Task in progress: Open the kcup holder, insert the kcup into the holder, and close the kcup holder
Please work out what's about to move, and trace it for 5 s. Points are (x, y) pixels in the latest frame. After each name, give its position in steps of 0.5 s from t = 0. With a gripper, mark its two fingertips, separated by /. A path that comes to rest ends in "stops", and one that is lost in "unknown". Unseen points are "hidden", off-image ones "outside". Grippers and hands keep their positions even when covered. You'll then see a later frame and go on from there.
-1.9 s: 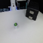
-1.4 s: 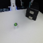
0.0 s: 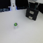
black k-cup holder drawer with silver handle: (32, 11) (32, 11) (32, 11) (32, 11) (32, 11) (32, 12) (32, 13) (32, 14) (31, 15) (31, 16) (31, 16)
gripper with teal finger pads: (29, 8)/(35, 10) (30, 10)/(35, 12) (30, 11)/(35, 13) (30, 12)/(34, 14) (29, 13)/(34, 15) (29, 14)/(33, 16) (29, 16)/(33, 17) (28, 17)/(33, 19) (27, 19)/(32, 21) (27, 20)/(32, 23) (26, 20)/(32, 24)

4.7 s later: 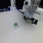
gripper with teal finger pads: (27, 21)/(32, 24) (26, 20)/(33, 24) (24, 18)/(30, 23) (23, 17)/(27, 24) (21, 17)/(23, 25) (18, 19)/(20, 26) (16, 21)/(17, 28) (16, 23)/(16, 29) (16, 23)/(16, 29) (16, 24)/(16, 27) (16, 24)/(16, 27)

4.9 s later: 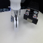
white k-cup with green lid: hidden (16, 26) (19, 19) (24, 13) (27, 9) (30, 8) (32, 9) (32, 10) (32, 11) (32, 10) (32, 10)
gripper with teal finger pads: (16, 24)/(16, 27) (17, 24)/(17, 27) (19, 17)/(20, 20) (23, 10)/(25, 14) (27, 7)/(30, 9) (30, 6)/(32, 8) (31, 7)/(34, 9) (31, 8)/(34, 9) (30, 9)/(34, 11) (31, 8)/(34, 9) (31, 9)/(34, 10)

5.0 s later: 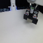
white k-cup with green lid: (32, 10) (32, 11) (32, 11) (32, 12) (31, 13) (31, 14) (31, 14) (31, 14) hidden hidden hidden
gripper with teal finger pads: (31, 9)/(34, 10) (31, 9)/(34, 10) (31, 9)/(34, 11) (31, 10)/(34, 12) (30, 12)/(34, 13) (30, 12)/(35, 14) (30, 11)/(36, 13) (29, 11)/(36, 13) (28, 14)/(35, 16) (27, 17)/(35, 20) (27, 21)/(34, 24)

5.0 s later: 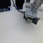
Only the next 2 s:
black k-cup holder drawer with silver handle: (31, 16) (31, 16) (31, 15) (32, 13) (32, 11)
gripper with teal finger pads: (27, 21)/(34, 24) (27, 22)/(34, 23) (27, 21)/(33, 21) (29, 19)/(34, 18) (31, 17)/(35, 16)

